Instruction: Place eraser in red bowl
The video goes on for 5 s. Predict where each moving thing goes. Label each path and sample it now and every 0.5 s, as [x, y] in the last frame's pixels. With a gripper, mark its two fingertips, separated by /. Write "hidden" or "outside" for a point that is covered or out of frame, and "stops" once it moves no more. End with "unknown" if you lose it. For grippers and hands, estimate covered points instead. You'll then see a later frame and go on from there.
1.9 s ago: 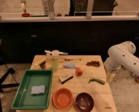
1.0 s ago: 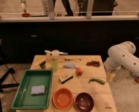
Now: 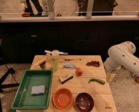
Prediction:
robot's right gripper: [108, 81]/[103, 65] [108, 81]/[103, 65] [101, 81]/[94, 66] [92, 79]/[83, 64] [92, 79]/[82, 64] [90, 78]/[80, 64] [81, 76]/[71, 65] [77, 77]/[68, 66] [75, 78]/[66, 68] [73, 79]/[66, 69] [72, 81]/[64, 71]

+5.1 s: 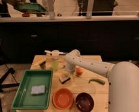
whiteboard eraser: [66, 79] [66, 79] [66, 79] [66, 79] [64, 78] [59, 79] [57, 82] [58, 85] [62, 89] [64, 94] [64, 96]
robot's right gripper: [72, 81]/[64, 71] [71, 81]/[64, 72] [69, 79]/[66, 75] [68, 77]/[67, 76] [66, 75]/[65, 74] [62, 74]/[61, 73] [58, 77]/[57, 77] [58, 80]/[57, 80] [62, 83]/[61, 83] [64, 89]/[63, 88] [63, 91]/[62, 90]

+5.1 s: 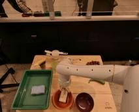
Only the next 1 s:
robot's right gripper: [64, 91]/[62, 90] [68, 92]/[58, 90] [71, 92]/[55, 89]

